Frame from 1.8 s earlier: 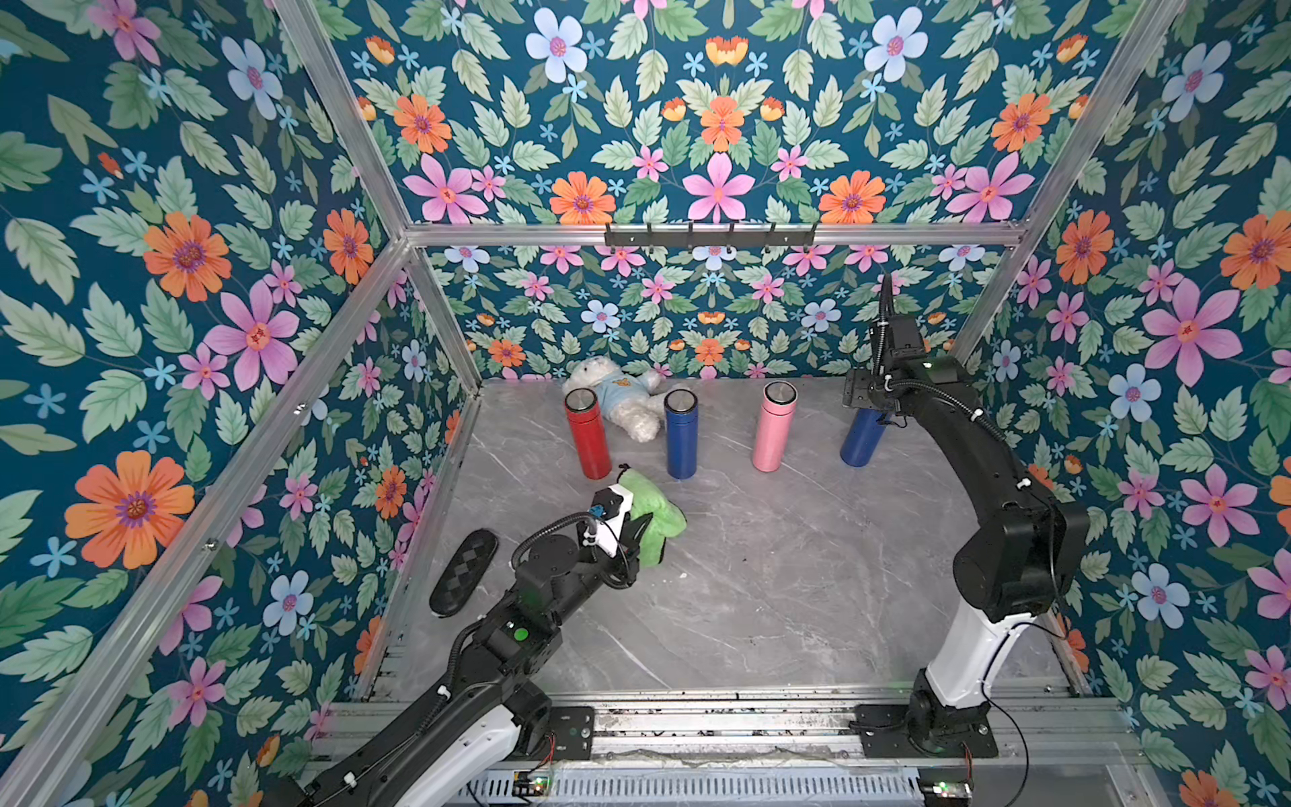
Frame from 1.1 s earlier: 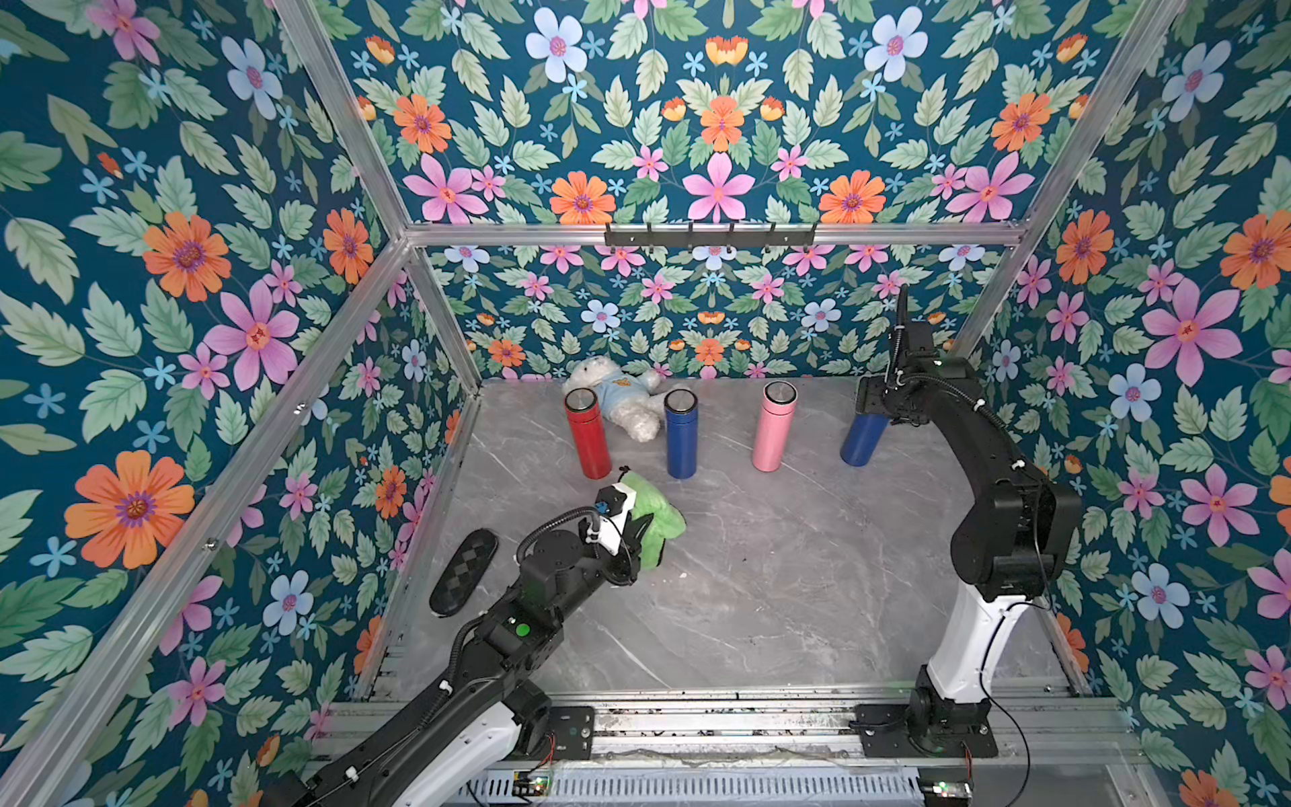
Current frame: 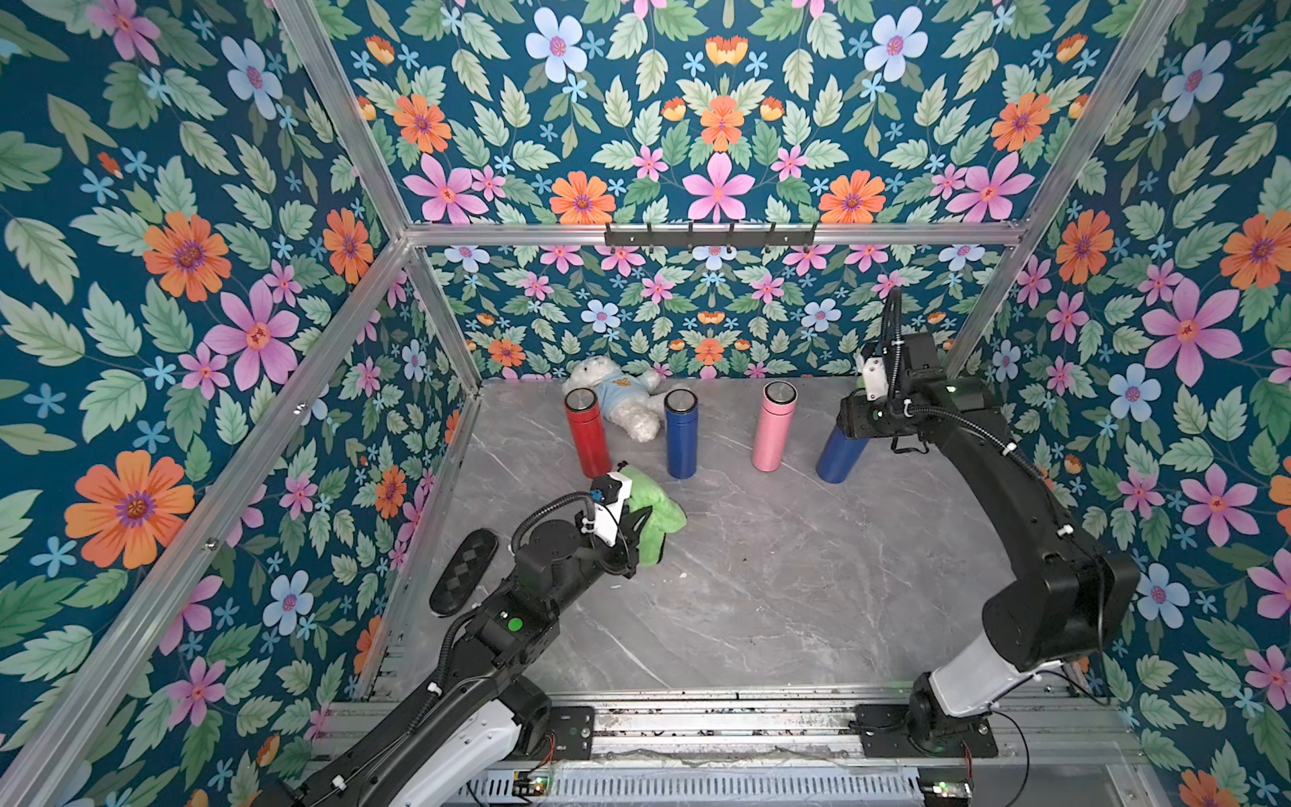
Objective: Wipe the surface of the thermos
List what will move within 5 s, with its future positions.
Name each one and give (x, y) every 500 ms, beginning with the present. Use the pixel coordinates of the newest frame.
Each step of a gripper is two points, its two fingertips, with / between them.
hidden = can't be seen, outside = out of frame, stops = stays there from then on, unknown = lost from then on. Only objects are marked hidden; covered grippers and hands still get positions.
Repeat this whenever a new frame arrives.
blue thermos: (845, 442) (765, 512) (730, 541) (723, 543) (722, 543) (722, 543) (725, 544) (732, 547) (738, 547) (747, 547) (757, 545)
green cloth: (650, 514) (672, 514) (688, 524) (693, 525) (692, 523) (690, 525) (693, 541) (701, 553) (708, 530) (709, 560) (726, 529)
robot's left gripper: (647, 505)/(652, 508) (666, 501)/(670, 504) (691, 507)/(695, 510) (708, 512)/(710, 515) (697, 513)/(699, 516) (691, 515)/(694, 517) (700, 516)/(702, 518) (707, 544)/(709, 545) (722, 500)/(725, 502) (722, 547)/(726, 548) (740, 515)/(743, 516)
robot's right gripper: (842, 421)/(877, 419) (756, 508)/(783, 486) (716, 547)/(737, 517) (709, 549)/(730, 519) (706, 548)/(727, 518) (706, 548)/(728, 518) (711, 549)/(733, 520) (721, 551)/(744, 523) (723, 544)/(750, 521) (734, 536)/(767, 521) (745, 531)/(781, 523)

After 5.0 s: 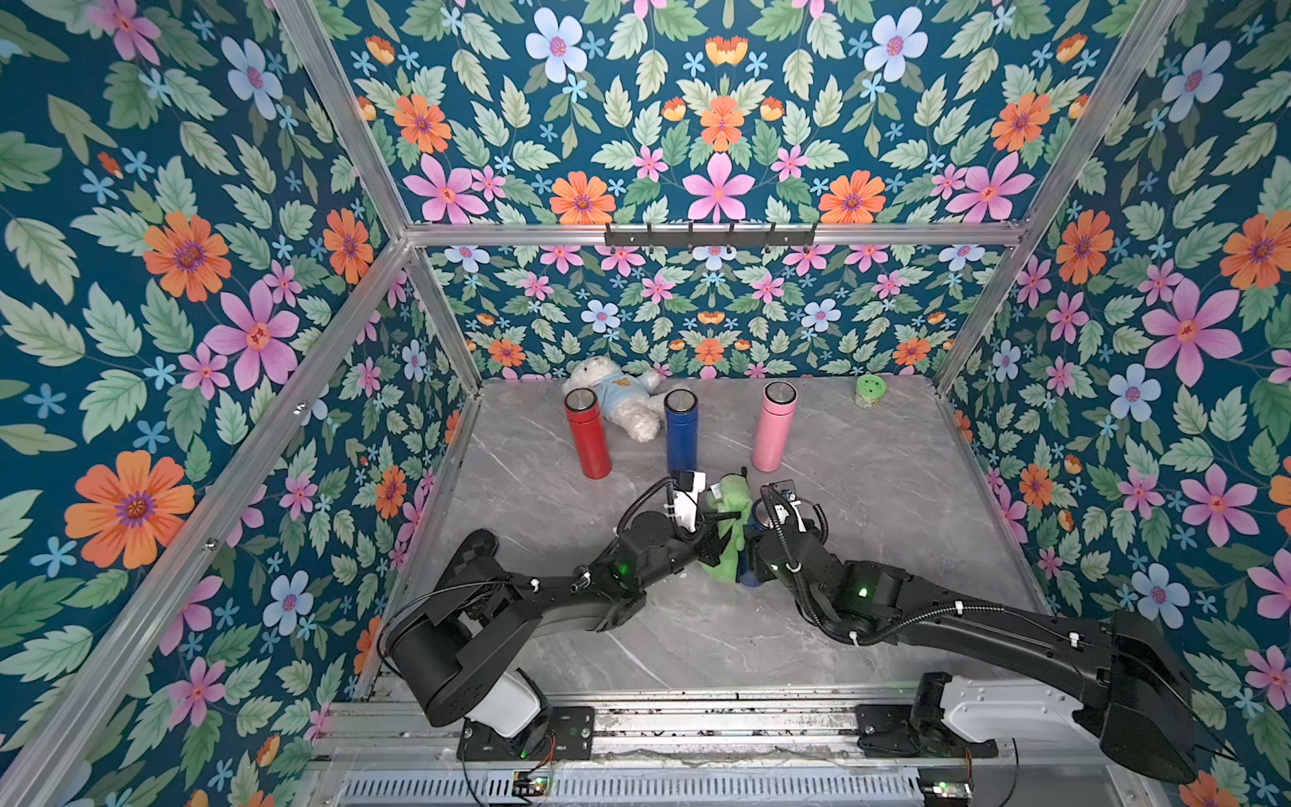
blue thermos: (756, 545) (765, 545) (779, 547) (778, 546) (776, 545) (772, 545) (770, 545) (769, 545) (770, 539) (779, 531) (780, 538)
green cloth: (726, 527) (726, 559) (745, 562) (741, 576) (751, 572) (747, 575) (751, 576) (752, 577) (751, 565) (736, 573) (710, 547)
robot's left gripper: (739, 515)/(743, 516) (734, 551)/(737, 552) (747, 554)/(751, 558) (761, 577)/(764, 582) (772, 549)/(774, 553) (762, 572)/(763, 576) (782, 548)/(784, 551) (775, 566)/(776, 570) (785, 546)/(786, 549) (757, 574)/(758, 577) (709, 541)/(713, 545)
robot's right gripper: (745, 531)/(781, 523) (754, 529)/(791, 524) (768, 522)/(806, 520) (764, 517)/(801, 516) (757, 519)/(794, 516) (759, 524)/(797, 521) (758, 519)/(796, 517) (759, 519)/(797, 517) (755, 515)/(792, 514) (773, 513)/(811, 512) (772, 539)/(801, 519)

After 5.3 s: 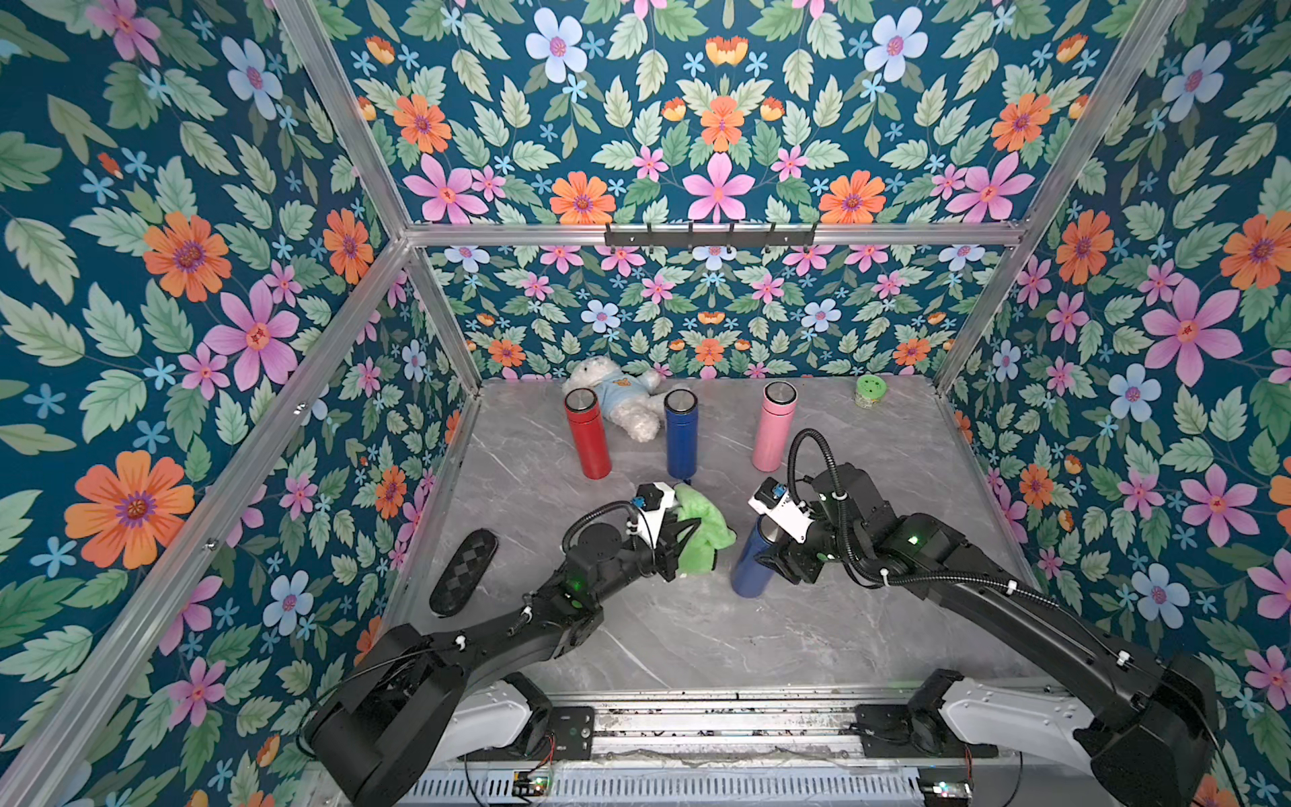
blue thermos: (761, 551) (738, 567) (734, 565) (735, 567) (737, 570) (738, 572) (739, 570) (743, 566) (738, 564) stops
green cloth: (698, 529) (716, 508) (708, 541) (725, 535) (736, 535) (734, 543) (738, 528) (718, 533) (702, 522) (707, 505) (732, 500)
robot's left gripper: (696, 516)/(700, 520) (720, 506)/(721, 508) (718, 532)/(719, 533) (735, 530)/(736, 531) (743, 537)/(744, 538) (749, 528)/(750, 529) (746, 536)/(747, 536) (730, 549)/(732, 550) (695, 499)/(699, 501) (716, 504)/(720, 506) (741, 504)/(745, 507)
robot's right gripper: (756, 558)/(774, 527) (731, 574)/(739, 538) (723, 576)/(731, 539) (731, 586)/(739, 547) (730, 587)/(737, 547) (731, 585)/(736, 546) (731, 583)/(736, 545) (733, 572)/(744, 539) (731, 569)/(745, 537) (711, 562)/(727, 531) (713, 560)/(730, 530)

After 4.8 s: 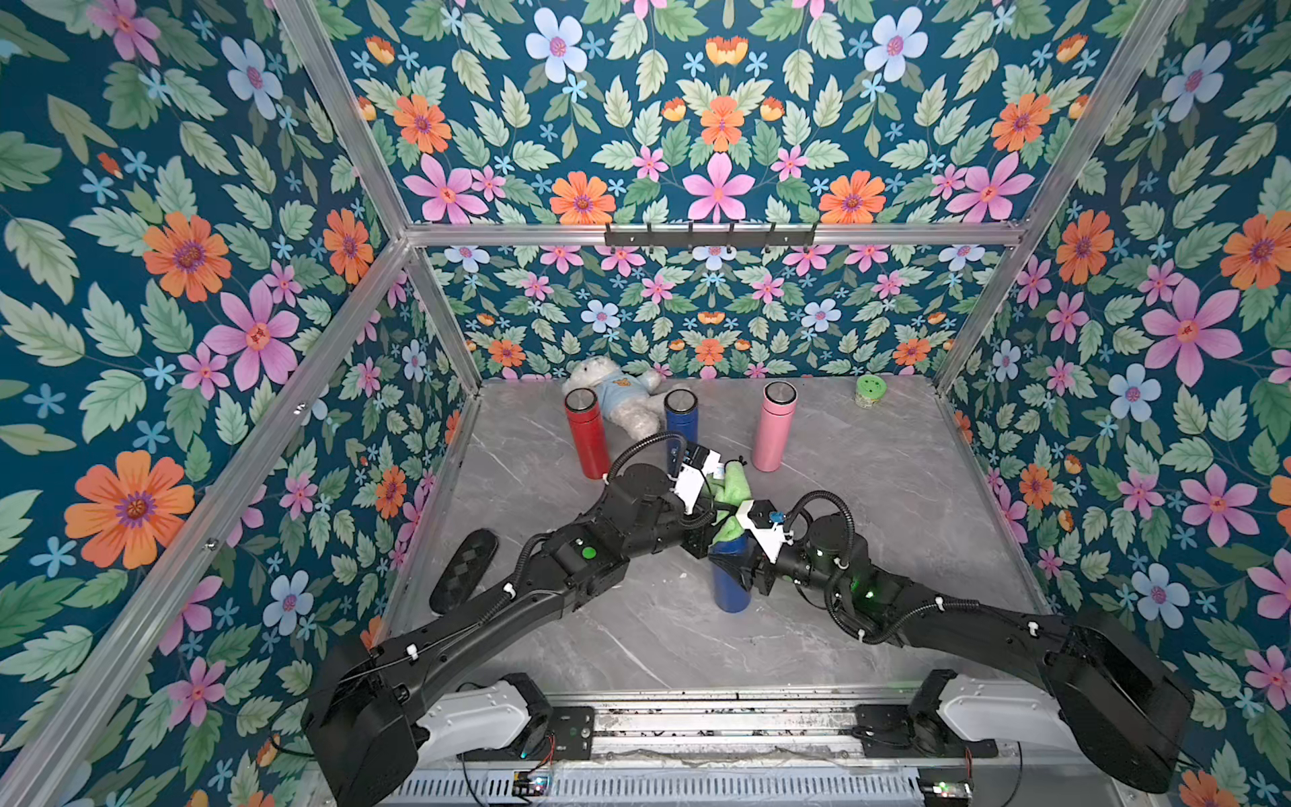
blue thermos: (730, 565) (734, 567) (736, 565) (745, 559) (774, 528) (779, 495) (774, 500) (768, 498) stops
green cloth: (726, 500) (740, 500) (736, 502) (708, 520) (686, 536) (715, 553) (728, 561) stops
robot's left gripper: (732, 512)/(736, 514) (743, 508)/(748, 511) (740, 516)/(745, 518) (709, 514)/(713, 516) (685, 529)/(689, 531) (718, 547)/(721, 551) (737, 557)/(739, 563) (741, 559)/(743, 565) (729, 557)/(732, 563) (737, 549)/(740, 555) (726, 552)/(730, 557)
robot's right gripper: (711, 559)/(728, 529) (716, 563)/(733, 532) (719, 559)/(738, 530) (731, 560)/(752, 532) (766, 508)/(796, 490) (770, 472)/(800, 458) (760, 476)/(790, 463) (751, 465)/(781, 454) (761, 473)/(793, 462) (734, 458)/(766, 445) (757, 464)/(790, 453)

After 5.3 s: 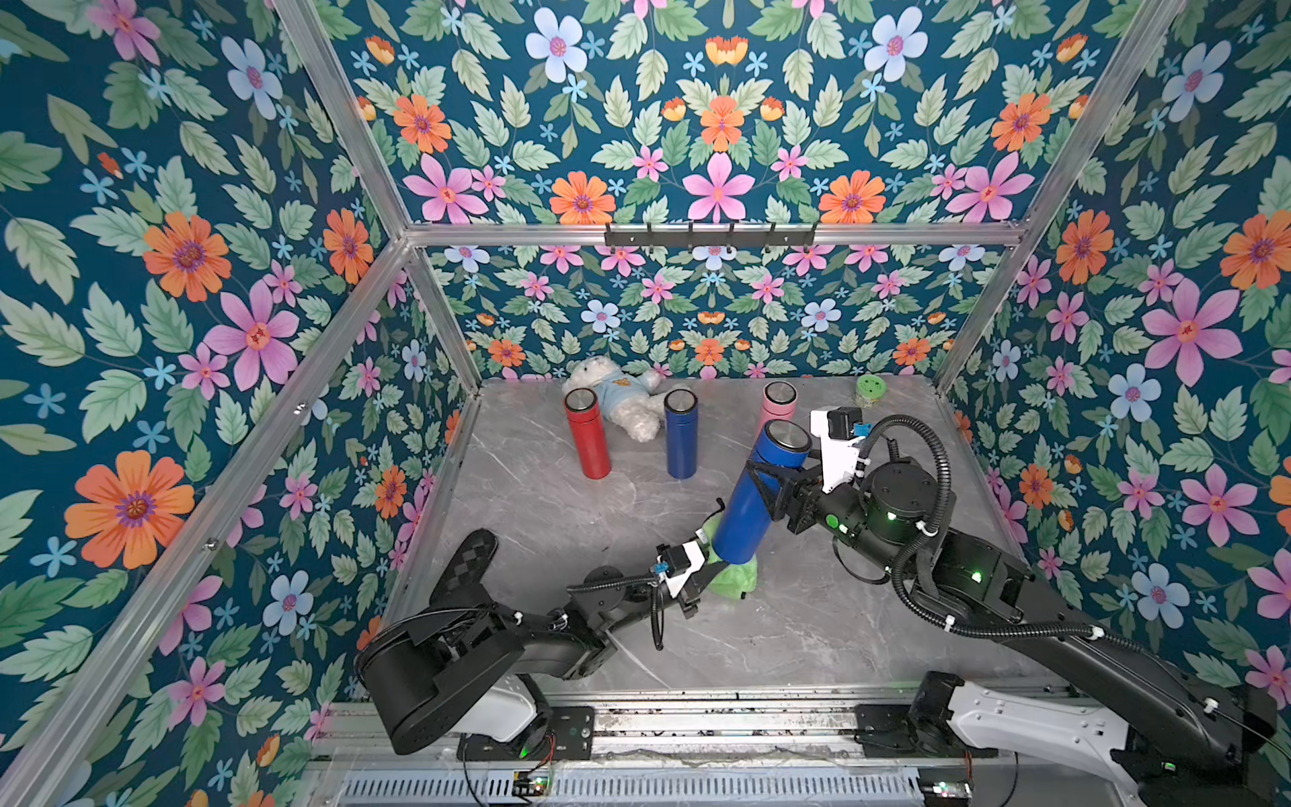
blue thermos: (761, 490) (781, 484) (835, 501) (860, 493) (856, 464) (850, 445) (846, 433) stops
green cloth: (728, 557) (730, 549) (724, 553) (719, 568) (717, 566) (709, 559) (693, 560) (685, 559) (689, 561) (692, 563) (706, 563)
robot's left gripper: (729, 547)/(732, 553) (731, 540)/(734, 545) (715, 533)/(733, 549) (688, 530)/(732, 553) (691, 503)/(734, 528) (679, 495)/(725, 526) (665, 498)/(712, 529) (664, 498)/(711, 529) (666, 499)/(713, 530) (668, 503)/(715, 534) (684, 508)/(728, 538)
robot's right gripper: (744, 467)/(776, 454) (765, 455)/(801, 446) (836, 474)/(879, 469) (847, 467)/(888, 469) (854, 432)/(890, 436) (841, 403)/(874, 404) (832, 397)/(864, 397) (837, 402)/(870, 401) (835, 417)/(875, 419) (838, 415)/(888, 417) (800, 472)/(845, 455)

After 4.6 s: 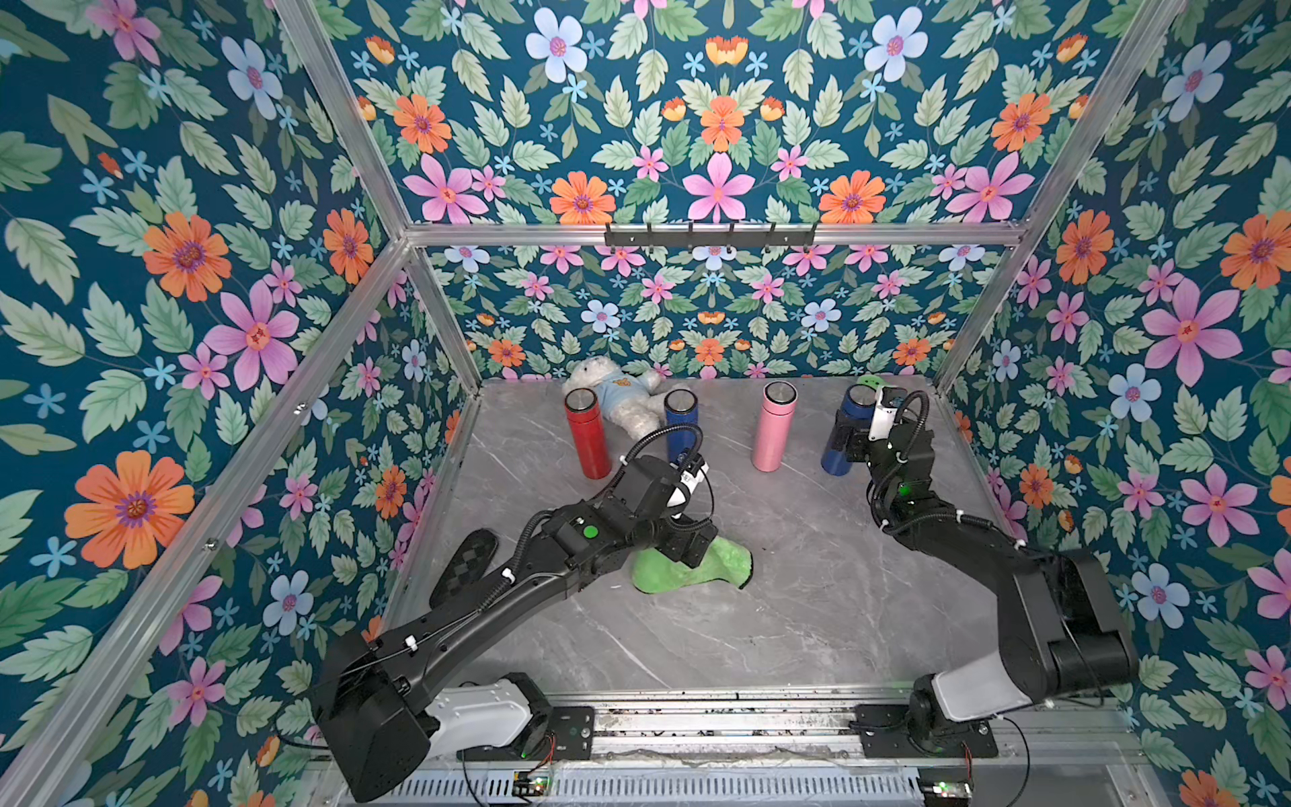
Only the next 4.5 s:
robot's left gripper: (670, 503)/(716, 534) (686, 507)/(730, 537) (692, 499)/(737, 529) (674, 502)/(717, 530) (597, 518)/(645, 529) (502, 523)/(554, 514) (507, 513)/(558, 507) (504, 498)/(555, 492) stops
robot's right gripper: (839, 413)/(890, 414) (790, 488)/(833, 468) (749, 543)/(752, 540) (758, 539)/(760, 538) (779, 541)/(824, 525) (840, 514)/(892, 513) (854, 505)/(905, 508) (863, 493)/(914, 499) stops

